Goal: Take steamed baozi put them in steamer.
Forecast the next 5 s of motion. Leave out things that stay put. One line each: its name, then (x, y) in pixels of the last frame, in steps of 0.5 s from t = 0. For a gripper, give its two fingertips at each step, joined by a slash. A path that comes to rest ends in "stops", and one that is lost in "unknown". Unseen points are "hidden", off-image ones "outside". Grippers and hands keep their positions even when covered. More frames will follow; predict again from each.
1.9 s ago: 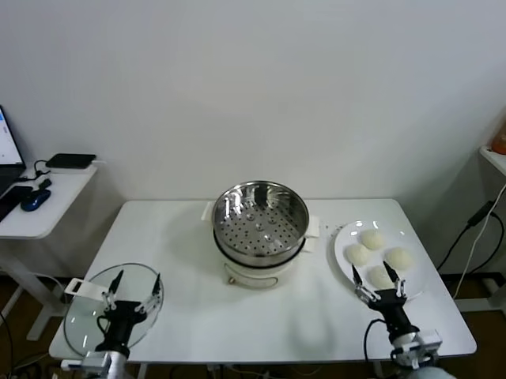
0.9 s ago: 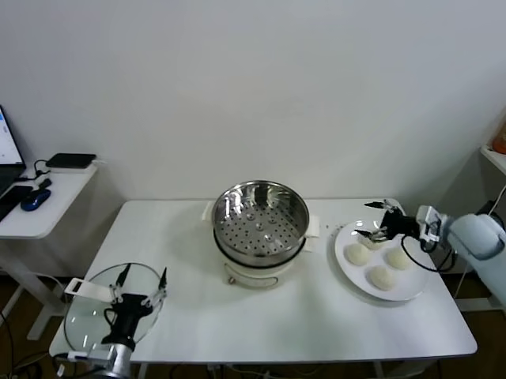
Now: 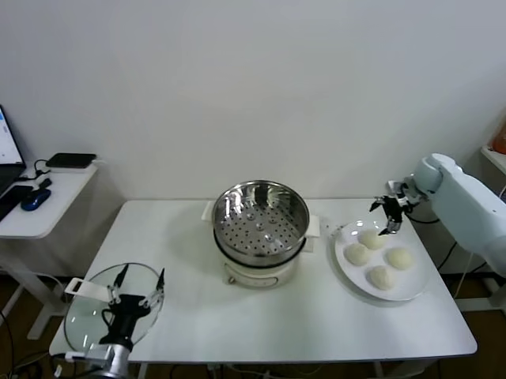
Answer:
white baozi: (372, 239) (372, 239) (372, 239) (372, 239) (372, 239) (372, 232) (363, 204) (328, 181) (279, 178) (260, 190) (261, 202)
robot's left gripper: (127, 262)/(162, 266) (127, 263)/(162, 267) (126, 265)/(161, 268) (126, 266)/(161, 269) (125, 268)/(160, 270) (123, 268)/(158, 271) (120, 269)/(156, 271) (120, 270)/(156, 272) (118, 265)/(154, 268) stops
robot's right gripper: (373, 211)/(380, 235) (372, 219)/(380, 243) (370, 223)/(377, 247) (370, 227)/(376, 251) (371, 230)/(376, 250) (371, 224)/(377, 243) (361, 194)/(370, 212) (320, 163)/(334, 180) (268, 171)/(286, 183) (251, 186)/(271, 193) (251, 198)/(272, 204)

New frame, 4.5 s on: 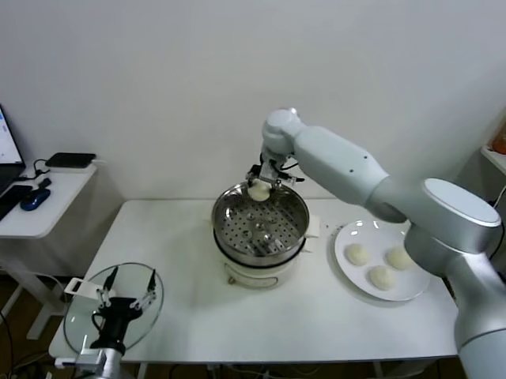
white baozi: (260, 190) (261, 202) stops
robot's right gripper: (251, 186)/(271, 193) (251, 198)/(272, 204) (252, 203)/(274, 209) (252, 198)/(279, 205) (286, 176)/(310, 193) (349, 194)/(360, 219) (359, 227)/(366, 252) (358, 238)/(364, 262) (355, 240)/(360, 264) (355, 243)/(358, 263) (355, 241)/(358, 260)

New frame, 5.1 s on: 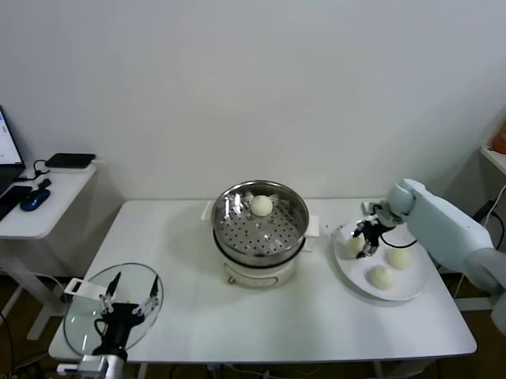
white baozi: (356, 247) (342, 207) (298, 181) (251, 195) (238, 213) (233, 221) (234, 225) stops
robot's right gripper: (354, 238)/(357, 257) (340, 198)/(343, 217) (296, 167)/(300, 187) (248, 187)/(251, 207) (237, 203)/(240, 222) (233, 210)/(236, 229) (232, 210)/(236, 233) (241, 201)/(248, 223) (289, 188)/(301, 211) (355, 213)/(369, 238) (379, 243)/(392, 268)

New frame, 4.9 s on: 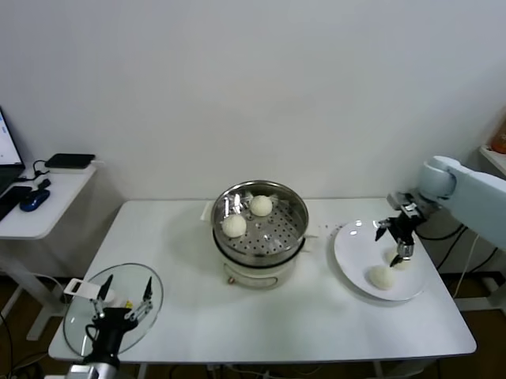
white baozi: (382, 277) (382, 277) (382, 277) (381, 277) (381, 274) (368, 233) (336, 196) (292, 194) (268, 214) (260, 233) (261, 237)
robot's right gripper: (377, 238)/(390, 264) (379, 255)/(391, 281) (377, 262)/(388, 287) (375, 265)/(387, 289) (375, 266)/(385, 286) (364, 234)/(379, 253) (330, 189)/(353, 201) (284, 187)/(309, 191) (248, 215)/(274, 215) (250, 235)/(276, 233) (256, 242)/(281, 240)

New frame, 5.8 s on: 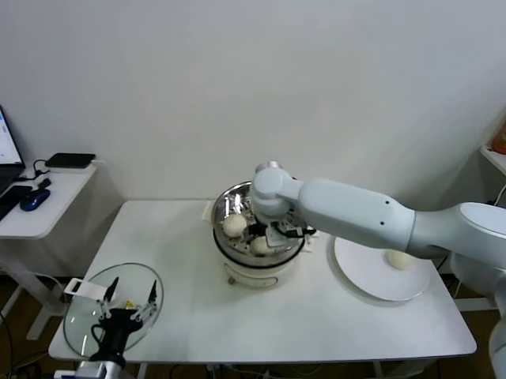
white baozi: (399, 258) (399, 258) (399, 258) (399, 258) (399, 258) (399, 258) (399, 258) (399, 257) (384, 239) (365, 215) (341, 196)
robot's left gripper: (117, 275)/(154, 278) (118, 274)/(155, 277) (118, 267)/(156, 269) (121, 265)/(159, 269) (120, 269)/(158, 272) (118, 272)/(156, 275) (118, 274)/(156, 278) (119, 274)/(156, 278) (119, 274)/(156, 278) (118, 271)/(156, 275) (120, 267)/(158, 270)
robot's right gripper: (251, 244)/(281, 242) (258, 227)/(289, 227) (304, 194)/(329, 215) (374, 204)/(384, 230) (402, 227)/(408, 253) (404, 238)/(409, 262) (398, 244)/(402, 268) (397, 247)/(400, 270) (398, 247)/(400, 265) (386, 222)/(388, 240) (349, 188)/(352, 207)

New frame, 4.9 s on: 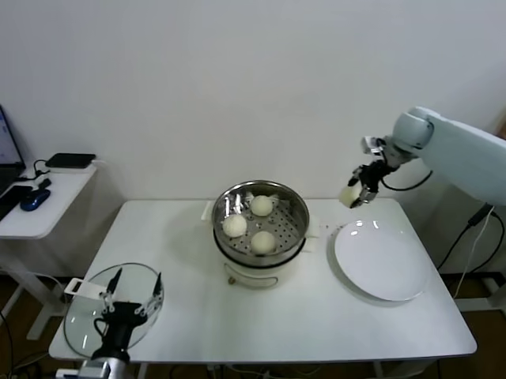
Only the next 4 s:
white baozi: (350, 197) (304, 193) (280, 208) (285, 218) (288, 221) stops
robot's left gripper: (119, 268)/(158, 272) (124, 260)/(162, 264) (121, 258)/(160, 262) (120, 260)/(159, 264) (121, 261)/(159, 265) (121, 262)/(159, 265) (121, 262)/(159, 266) (123, 263)/(161, 267) (126, 264)/(165, 268)
robot's right gripper: (355, 193)/(358, 211) (313, 183)/(316, 201) (282, 196)/(285, 214) (284, 208)/(287, 226) (287, 212)/(290, 229) (286, 207)/(290, 230) (286, 195)/(290, 218) (286, 168)/(288, 194) (307, 157)/(298, 184)

